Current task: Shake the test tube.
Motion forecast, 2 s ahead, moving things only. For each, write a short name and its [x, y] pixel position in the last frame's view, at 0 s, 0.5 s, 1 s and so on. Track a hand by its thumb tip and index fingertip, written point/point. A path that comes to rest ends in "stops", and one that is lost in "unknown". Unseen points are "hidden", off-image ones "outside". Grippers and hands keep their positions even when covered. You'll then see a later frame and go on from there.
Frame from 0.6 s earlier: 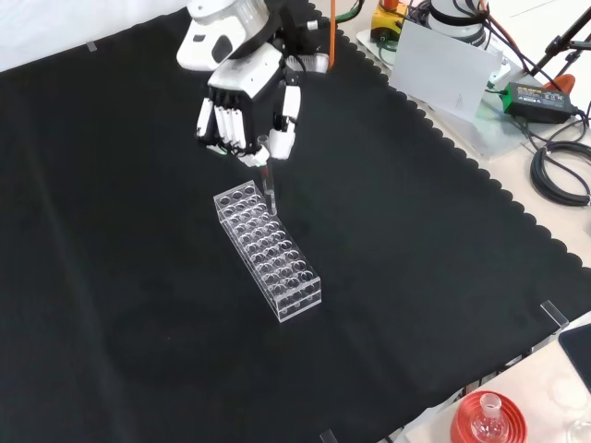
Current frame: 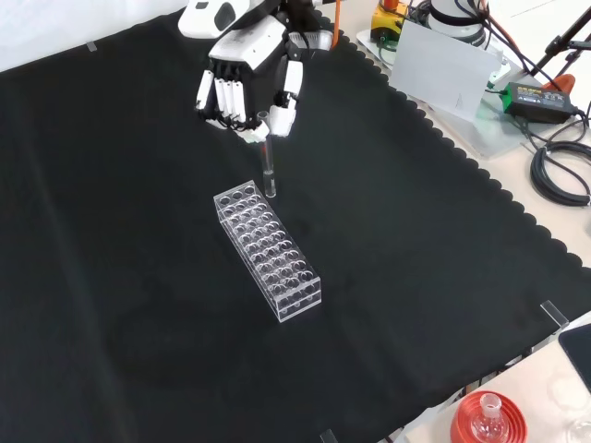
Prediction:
clear glass test tube: [266, 154] [280, 163] [277, 158] [264, 141] [276, 150]
white five-fingered robot hand: [275, 130]/[263, 136] [289, 139]/[277, 144] [286, 133]/[274, 138] [272, 117]/[260, 122] [284, 125]/[272, 130]

